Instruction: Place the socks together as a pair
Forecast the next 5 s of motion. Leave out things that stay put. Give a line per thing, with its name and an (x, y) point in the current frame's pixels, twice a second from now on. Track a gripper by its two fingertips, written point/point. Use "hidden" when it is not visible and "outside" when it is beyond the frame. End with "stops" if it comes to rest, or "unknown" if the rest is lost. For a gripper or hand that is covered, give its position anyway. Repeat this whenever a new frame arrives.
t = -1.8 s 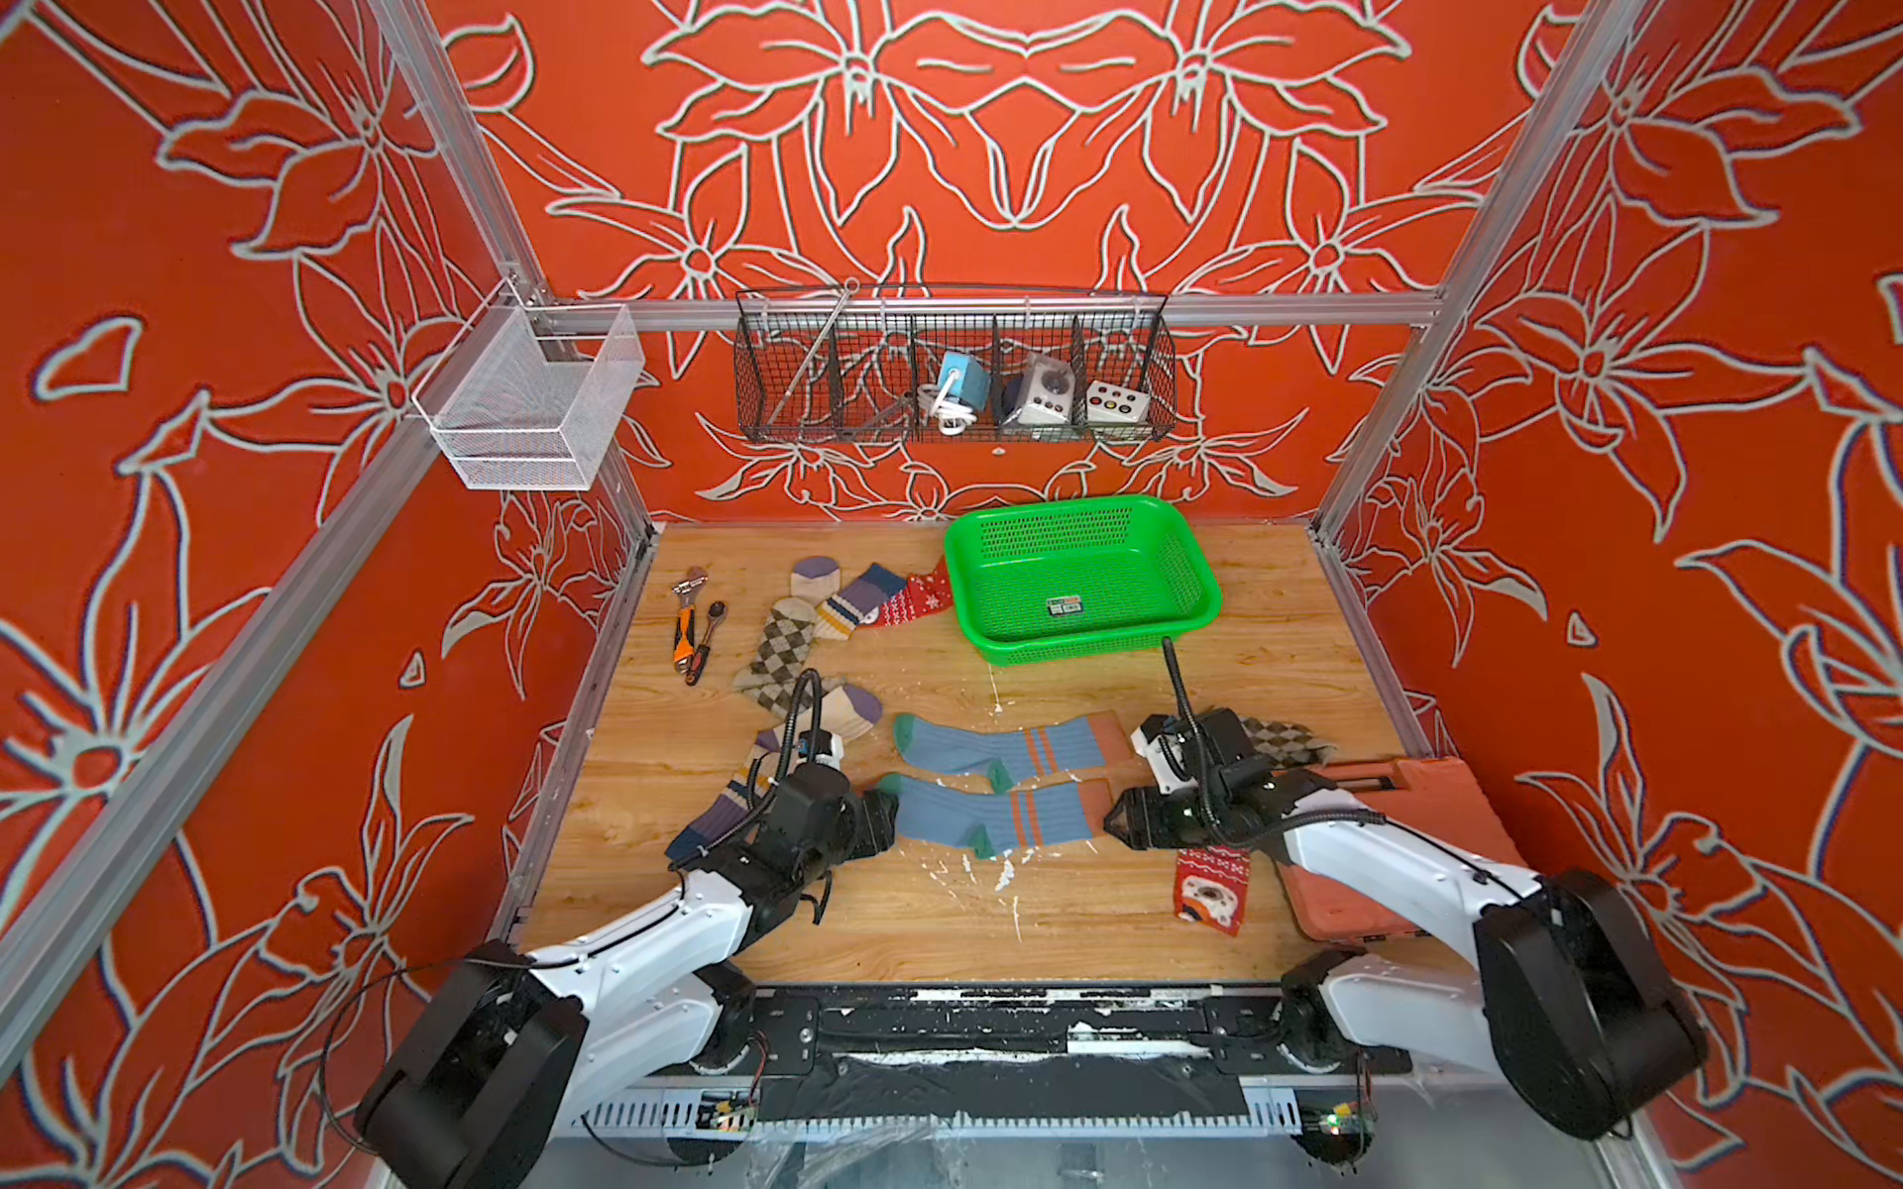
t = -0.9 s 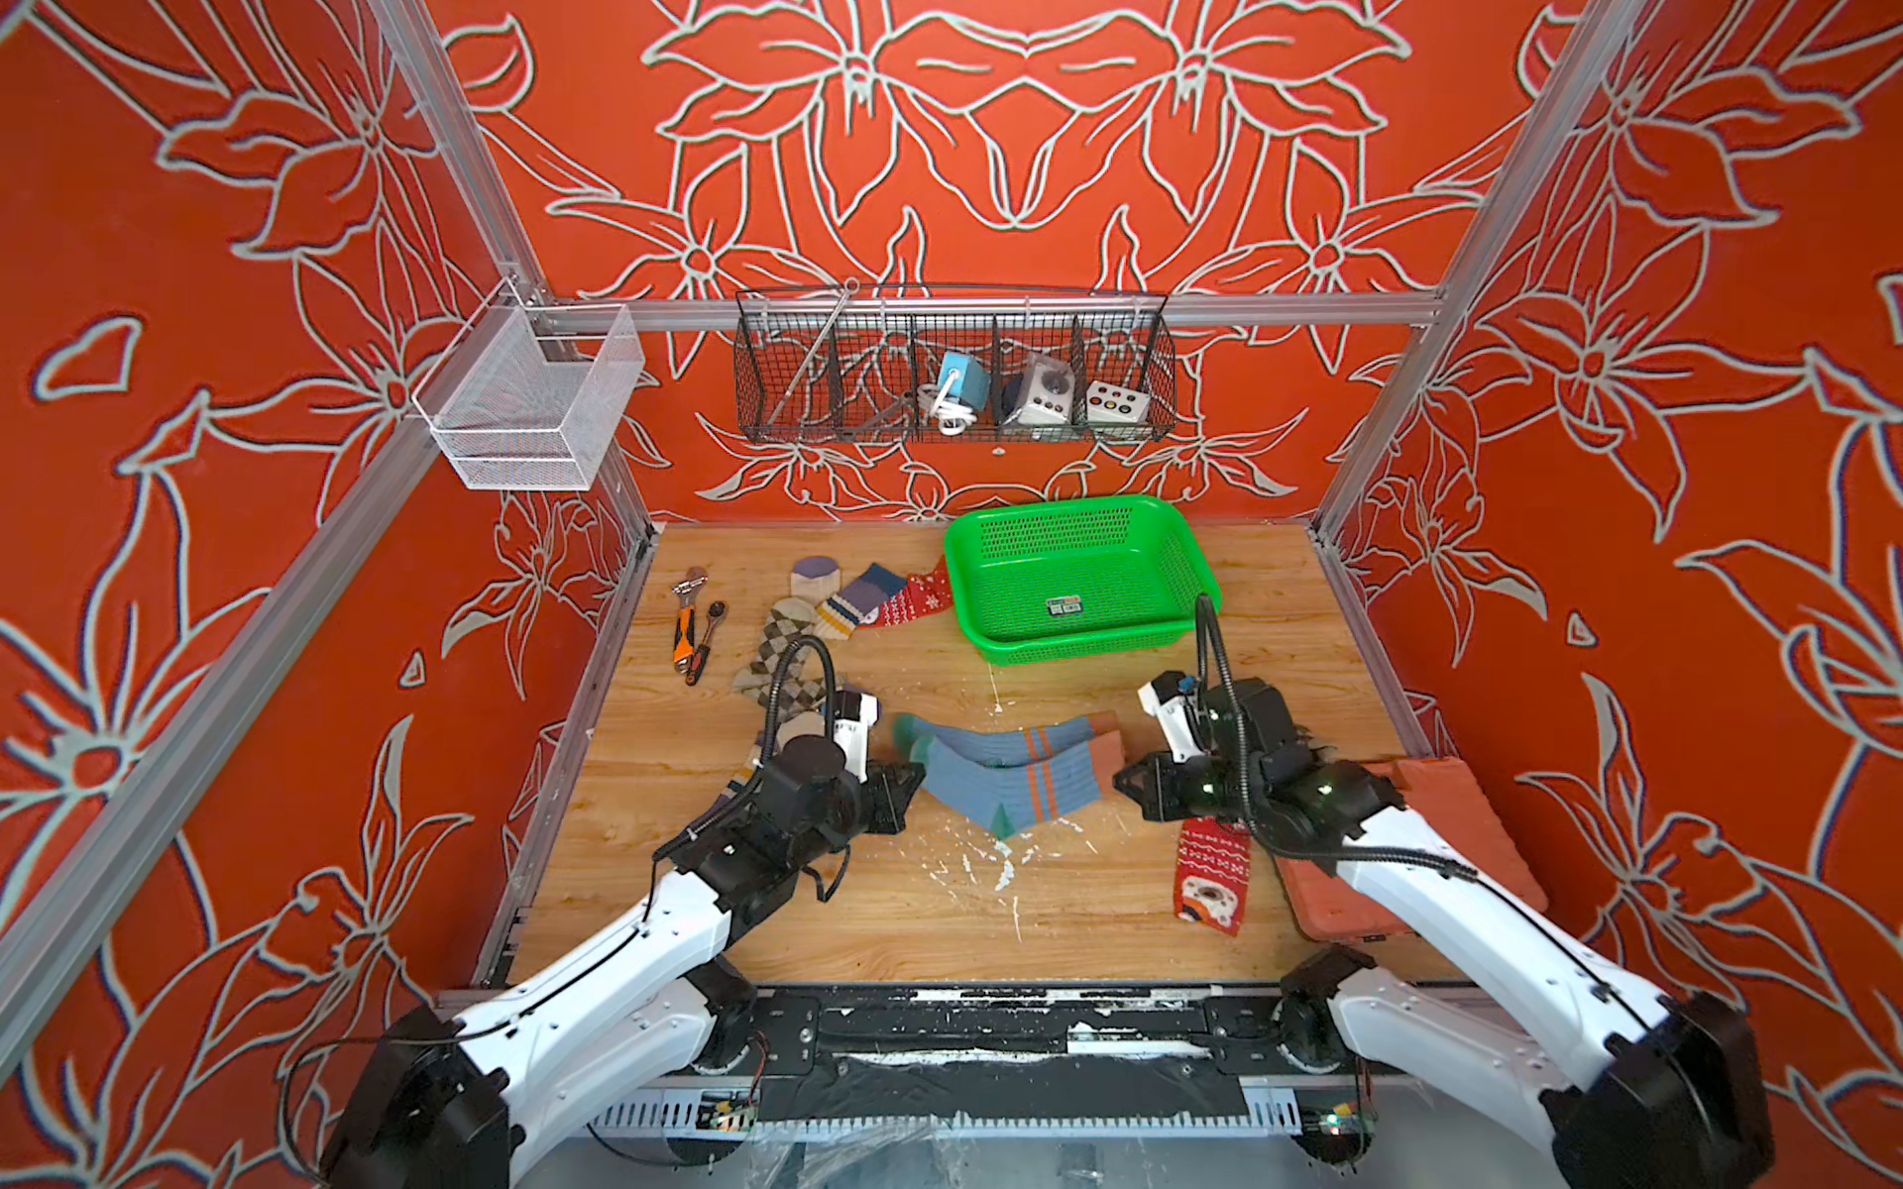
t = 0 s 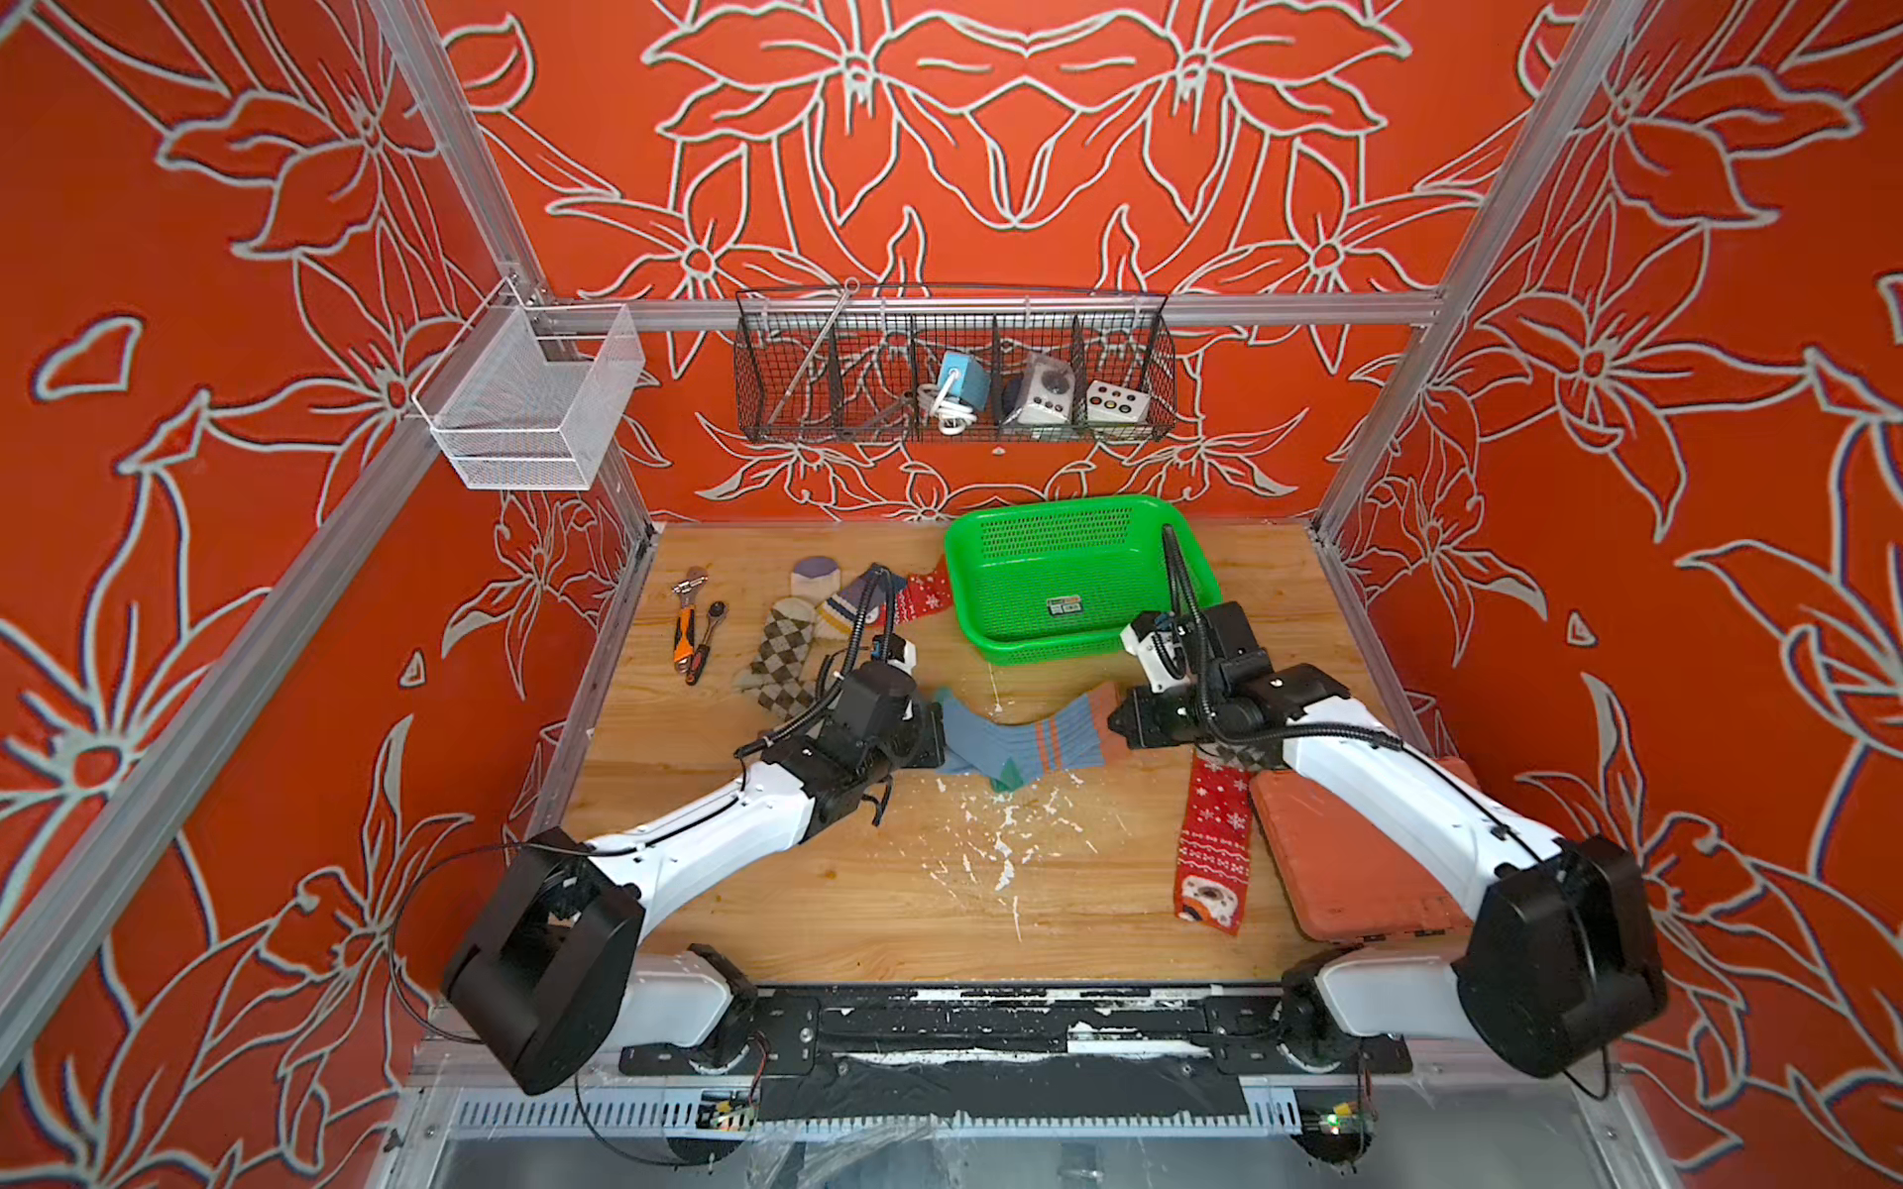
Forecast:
robot's left gripper: (936, 719)/(938, 719) (921, 712)/(923, 712) (916, 733)/(917, 733) (917, 724)/(919, 724) (908, 753)/(909, 753) (889, 761)/(917, 758) (868, 736)/(906, 730) (883, 756)/(914, 752) stops

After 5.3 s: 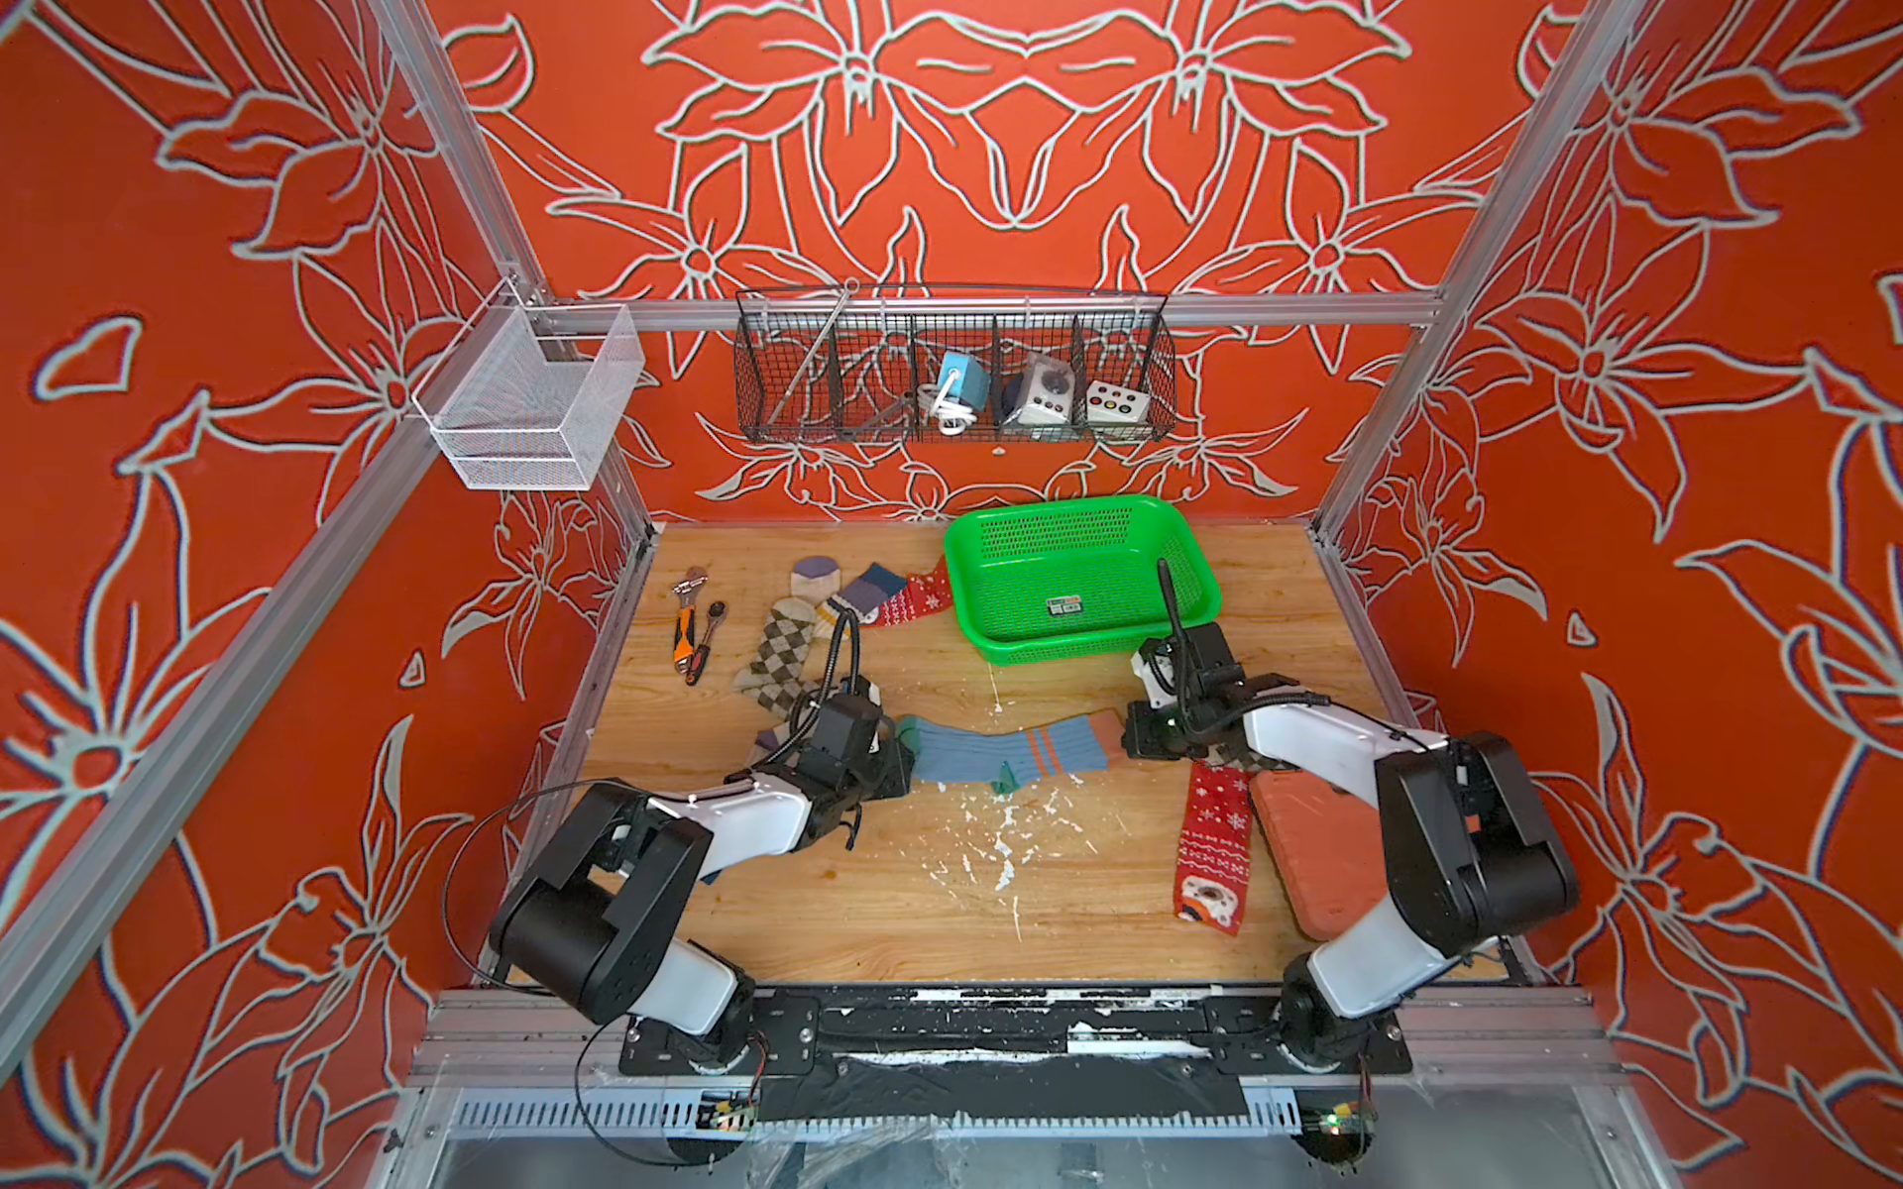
robot's left gripper: (888, 762)/(912, 758) (888, 762)/(912, 758) (888, 759)/(912, 756) (888, 758)/(912, 755) (888, 758)/(912, 755) (888, 757)/(912, 754) (888, 757)/(912, 754) (886, 757)/(914, 753) (891, 748)/(917, 745) (907, 750)/(918, 749) (923, 736)/(924, 736)

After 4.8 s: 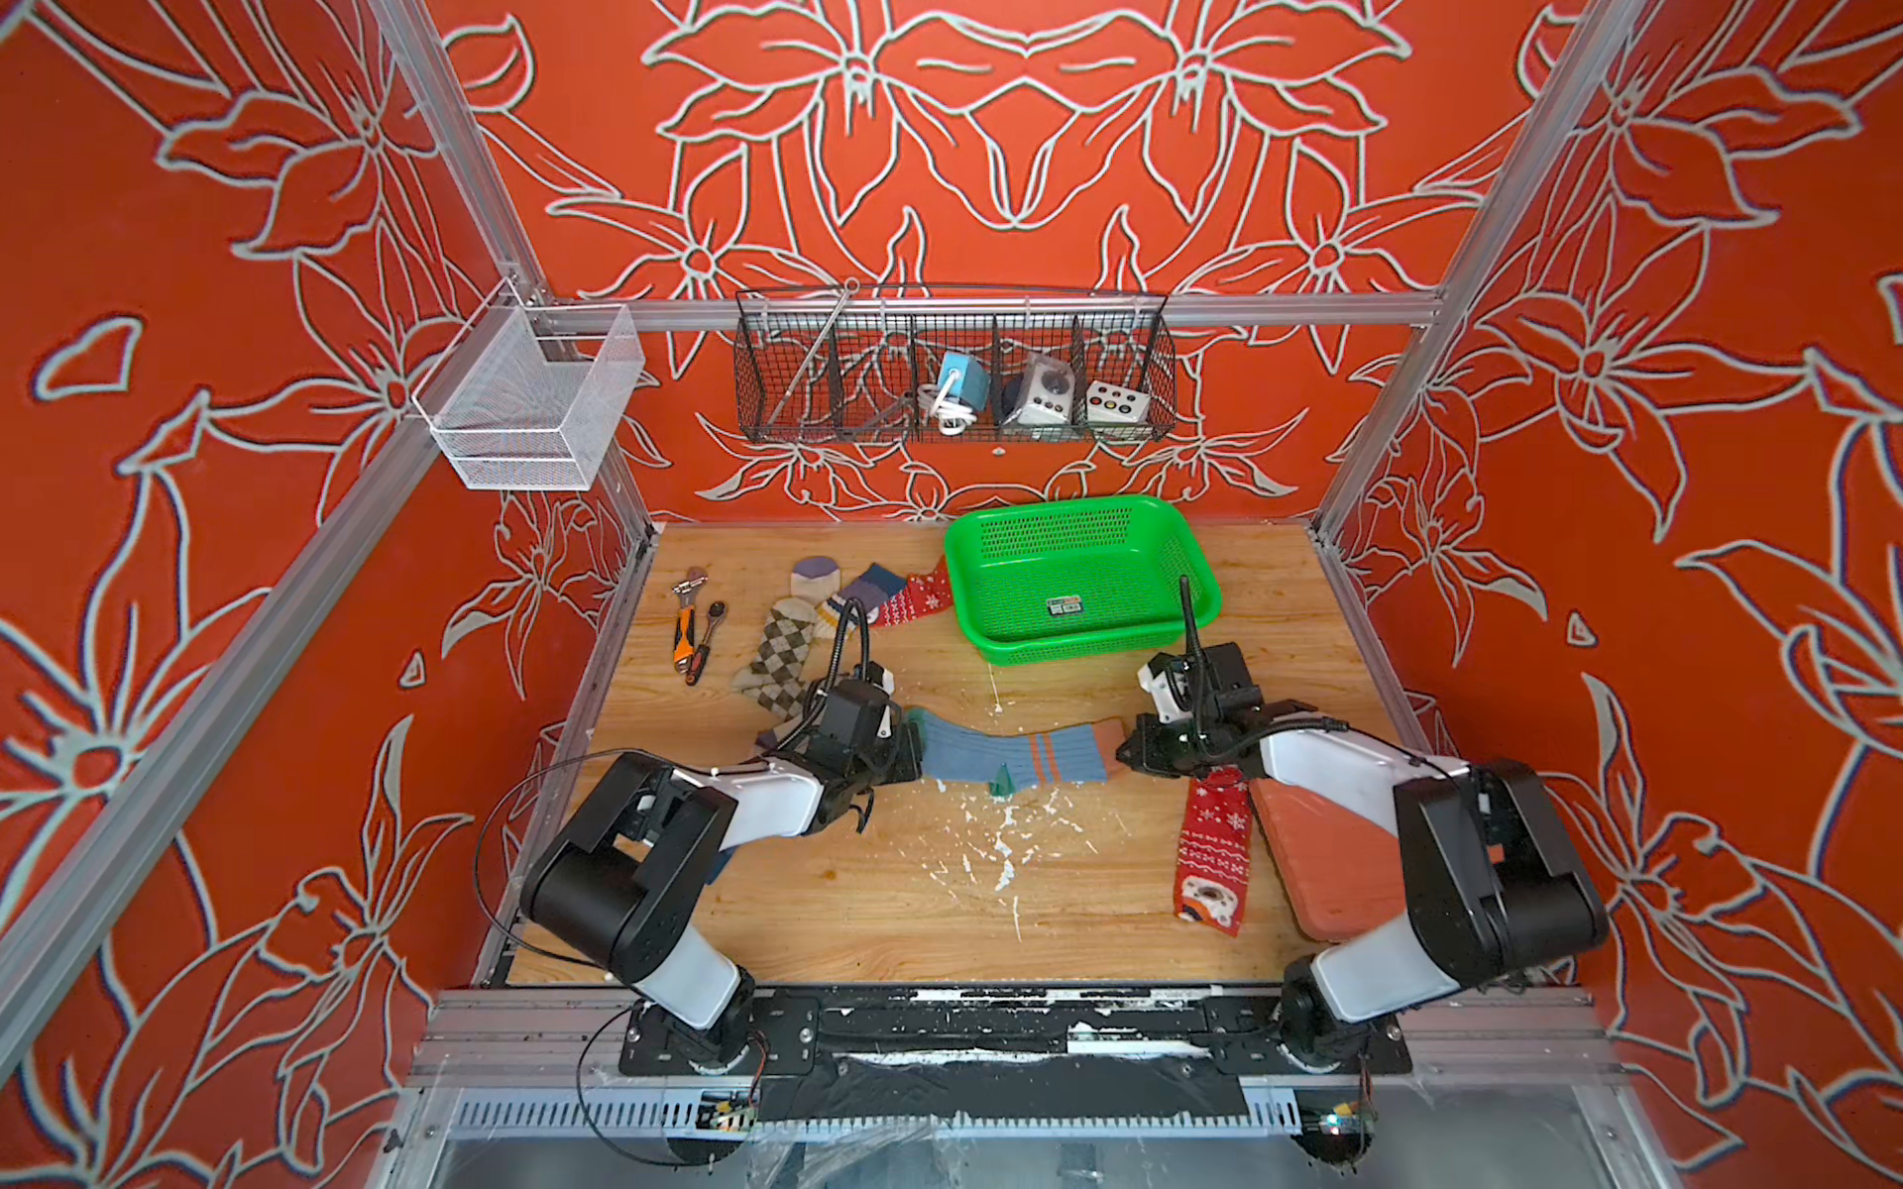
blue sock with orange stripes: (1017, 758) (1026, 684) (1059, 580) (1067, 603) stops
blue sock with orange stripes: (1017, 755) (1026, 684) (1059, 583) (1067, 606) stops
robot's left gripper: (919, 746)/(920, 745) (940, 661)/(941, 660) (990, 570)/(991, 570) (999, 588)/(1000, 587) (985, 579)/(1015, 575) (984, 569)/(1027, 567) (947, 724)/(989, 728) (932, 746)/(972, 750) (923, 742)/(962, 746) (911, 746)/(952, 751) (899, 782)/(948, 790)
robot's right gripper: (1118, 755)/(1119, 755) (1117, 656)/(1118, 656) (1132, 525)/(1133, 525) (1139, 576)/(1140, 576) (1154, 560)/(1166, 562) (1174, 565)/(1200, 568) (1194, 745)/(1219, 749) (1216, 715)/(1240, 717) (1216, 708)/(1216, 708) (1204, 695)/(1231, 695) (1213, 727)/(1233, 726)

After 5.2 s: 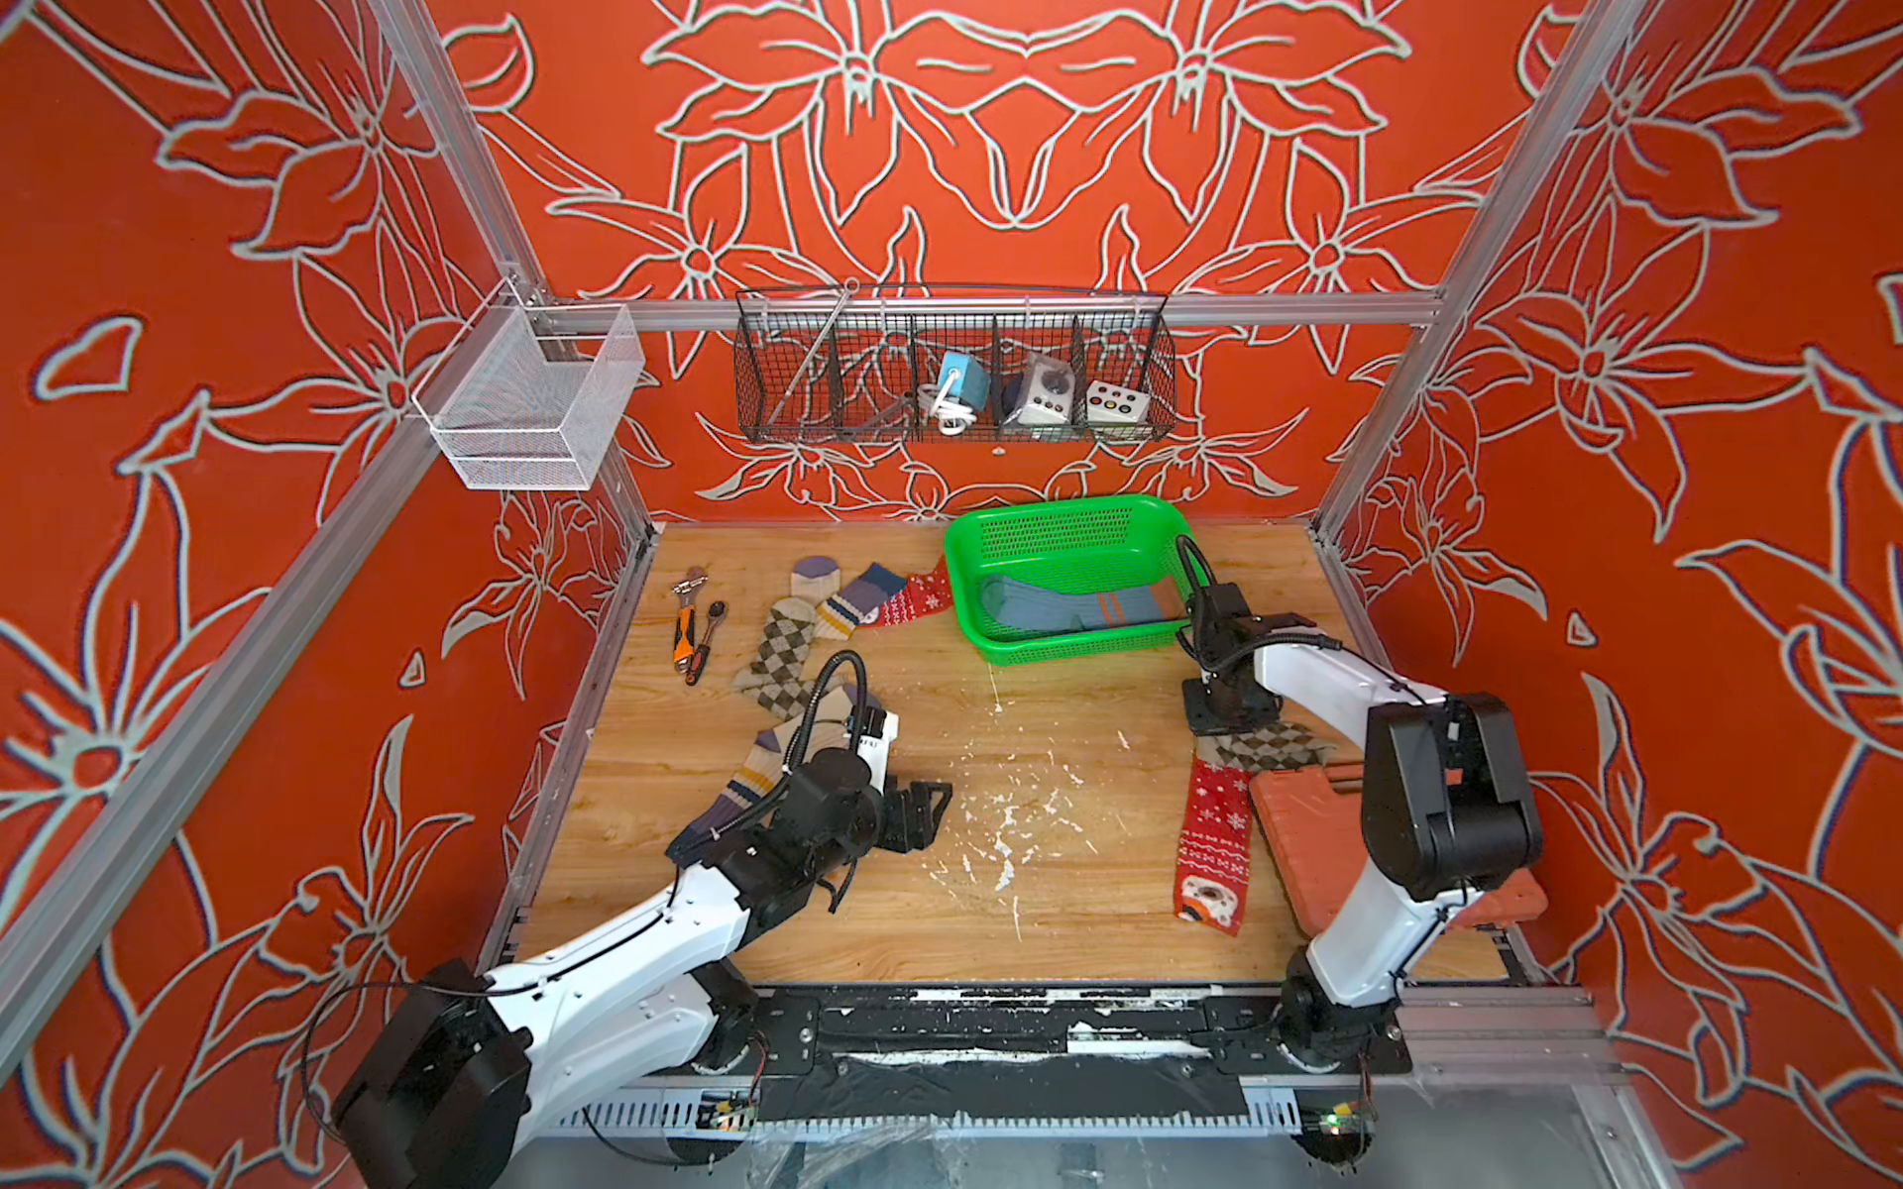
brown argyle sock: (1261, 743) (1255, 737) (1201, 690) (1115, 758) (1115, 758) (1115, 758) (1128, 732) (1148, 692) (1139, 703) (1050, 785) (1032, 776)
robot's left gripper: (900, 782)/(949, 791) (897, 777)/(946, 786) (894, 776)/(943, 784) (891, 771)/(939, 777) (945, 776)/(992, 779) (1026, 782)/(1062, 785) (1057, 775)/(1058, 775) (1146, 658)/(1147, 658) (1214, 669)/(1215, 670) (967, 780)/(968, 780) (927, 768)/(930, 768)
robot's right gripper: (1220, 726)/(1223, 726) (1228, 674)/(1228, 674) (1207, 613)/(1207, 613) (1142, 652)/(1142, 652) (1160, 695)/(1170, 696) (1188, 682)/(1201, 684) (1191, 681)/(1201, 683) (1230, 670)/(1238, 672) (1255, 665)/(1263, 668) (1225, 667)/(1232, 670) (1141, 713)/(1156, 716)

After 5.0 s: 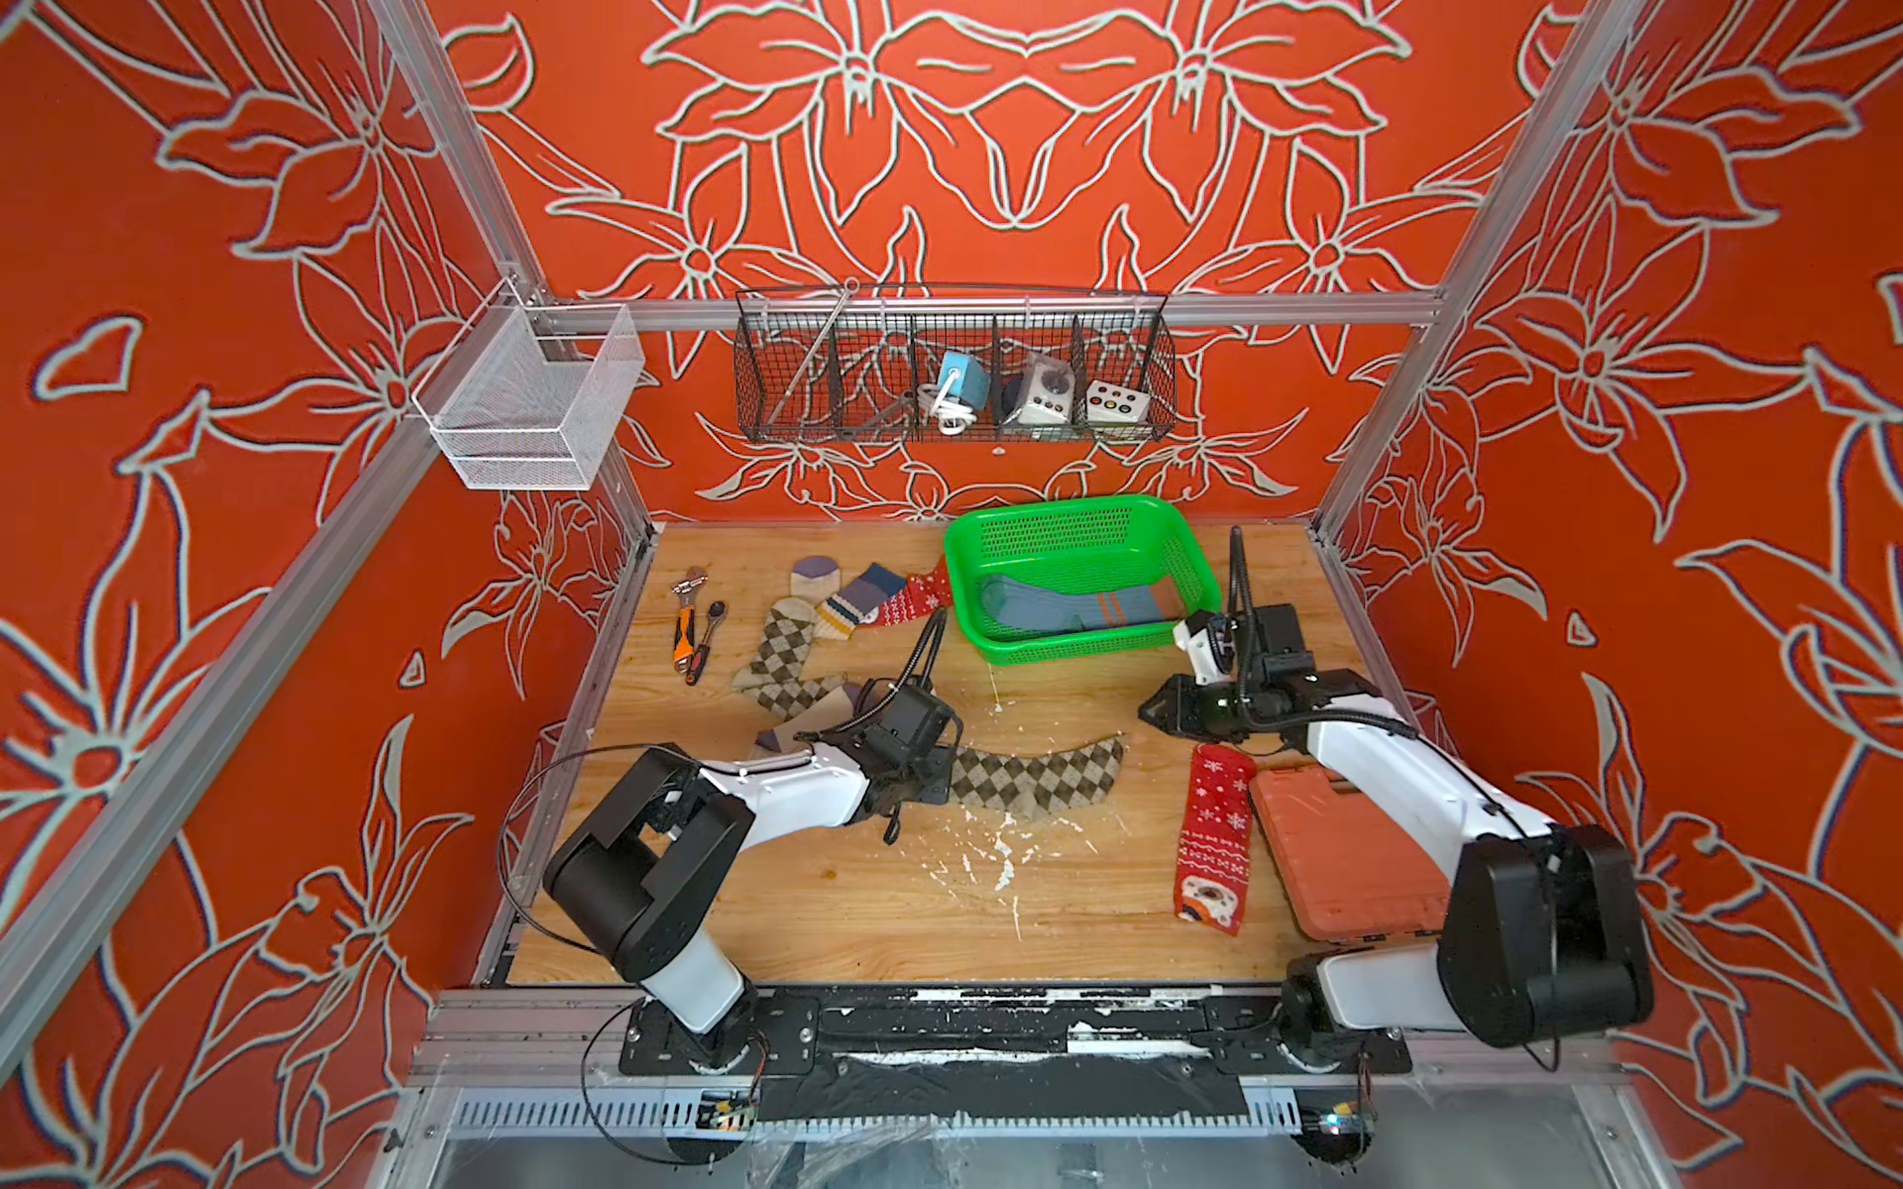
robot's left gripper: (927, 768)/(930, 769) (920, 763)/(924, 763) (920, 766)/(923, 766) (910, 765)/(918, 765) (896, 758)/(906, 759) (895, 754)/(905, 755) (888, 744)/(907, 745) (802, 634)/(849, 620) (786, 590)/(825, 573) (798, 601)/(809, 597) (810, 599)/(812, 599)
robot's right gripper: (1141, 713)/(1156, 716) (1097, 741)/(1123, 745) (1098, 741)/(1099, 741) (1094, 743)/(1122, 737) (1078, 738)/(1106, 738) (1096, 745)/(1105, 745) (1106, 745)/(1138, 740) (1121, 735)/(1150, 730) (1114, 733)/(1141, 729) stops

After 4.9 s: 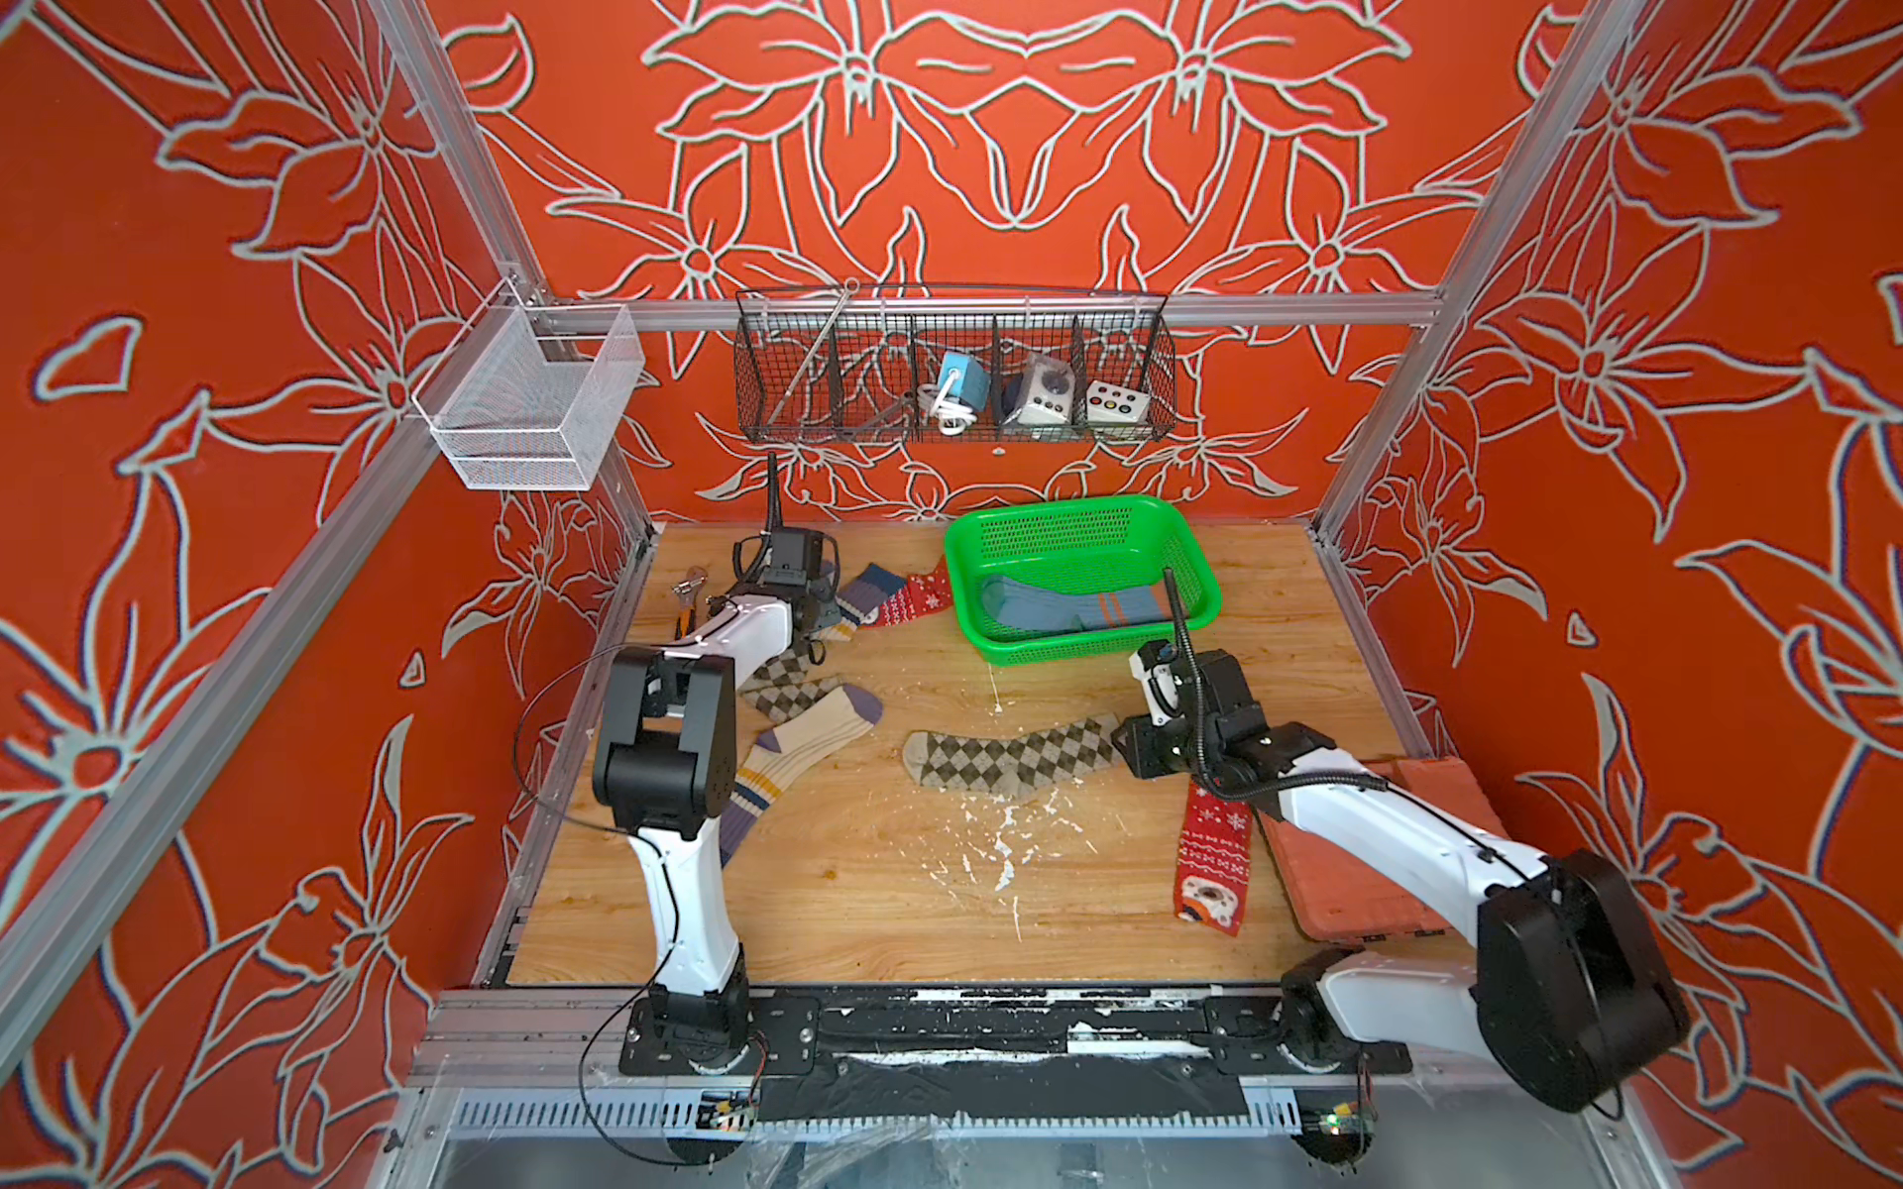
brown argyle sock: (782, 666) (904, 612) (990, 645) (1069, 696) (1080, 765) (1042, 846) (1035, 862) stops
robot's left gripper: (806, 608)/(807, 607) (910, 551)/(912, 551) (996, 580)/(997, 580) (1115, 619)/(1116, 620) (1082, 778)/(1083, 779) (1055, 894)/(1070, 923) (926, 785)/(959, 797) (894, 804)/(928, 811) stops
robot's right gripper: (1114, 737)/(1134, 734) (1120, 734)/(1140, 731) (1149, 724)/(1169, 723) (1172, 725)/(1192, 728) (1191, 718)/(1208, 721) (1154, 733)/(1171, 736) (1070, 754)/(1088, 751) (1059, 787)/(1080, 780) (1056, 783)/(1057, 783) (1063, 738)/(1079, 733) (1047, 768)/(1068, 755)

